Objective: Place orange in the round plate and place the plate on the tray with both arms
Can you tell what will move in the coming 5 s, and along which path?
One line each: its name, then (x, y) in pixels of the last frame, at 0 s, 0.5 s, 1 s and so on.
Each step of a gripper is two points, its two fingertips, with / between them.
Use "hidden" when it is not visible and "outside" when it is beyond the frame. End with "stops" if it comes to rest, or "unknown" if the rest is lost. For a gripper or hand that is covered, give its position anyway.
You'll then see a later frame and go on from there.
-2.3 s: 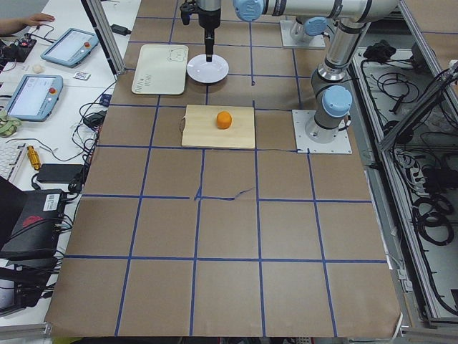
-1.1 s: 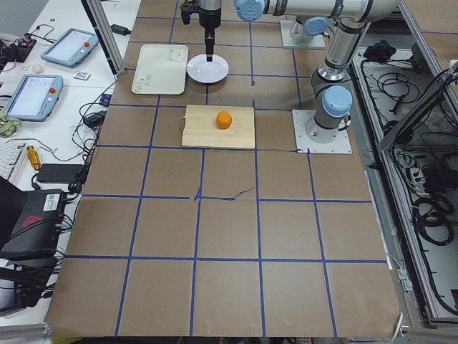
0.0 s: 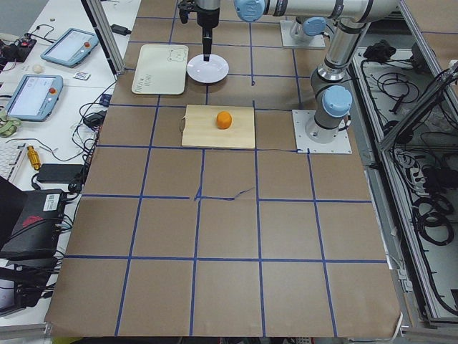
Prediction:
orange: (224, 120) (224, 120) (224, 120) (224, 120) (223, 119) (222, 119) (216, 112) (193, 88) (196, 74) (203, 64) (209, 67)
robot's left gripper: (207, 62)/(207, 48) (207, 67)/(207, 53) (212, 98)/(208, 83) (220, 117)/(215, 102) (226, 124)/(220, 110) (226, 127)/(221, 114) (216, 123)/(213, 112) (194, 96)/(189, 85) (193, 74)/(188, 63) (206, 70)/(201, 60) (211, 69)/(204, 58)

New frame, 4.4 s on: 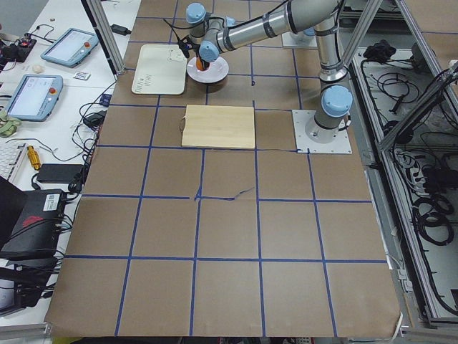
robot's left gripper: (205, 69)/(199, 60) (211, 70)/(205, 59) (203, 65)/(196, 52) (190, 63)/(186, 48) (195, 70)/(188, 56) (208, 73)/(204, 59) (214, 75)/(212, 61) stops
robot's right gripper: outside outside (204, 3)/outside (205, 21)/(208, 15) (204, 45)/(208, 41) (206, 57)/(210, 53) (206, 61)/(210, 57) (208, 66)/(212, 61) (210, 67)/(212, 65) (209, 66)/(210, 65) (208, 63)/(208, 62)

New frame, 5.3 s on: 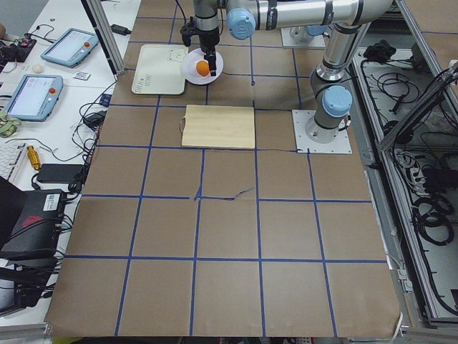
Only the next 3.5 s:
orange: (203, 68) (191, 60) (175, 60) (159, 65) (157, 68) (159, 65) stops
round white plate: (203, 66) (191, 58) (175, 57) (159, 62) stops
robot's left gripper: (214, 77)/(213, 63) (214, 77)/(212, 63) (214, 77)/(212, 63) (214, 77)/(212, 63) (214, 77)/(212, 63) (214, 77)/(212, 63) (210, 72)/(209, 57) (211, 69)/(209, 53)
robot's right gripper: (206, 60)/(207, 59) (199, 52)/(199, 52) (177, 48)/(178, 48) (166, 57)/(167, 57) (162, 50)/(165, 49) (161, 20)/(166, 14) outside (205, 1)/outside

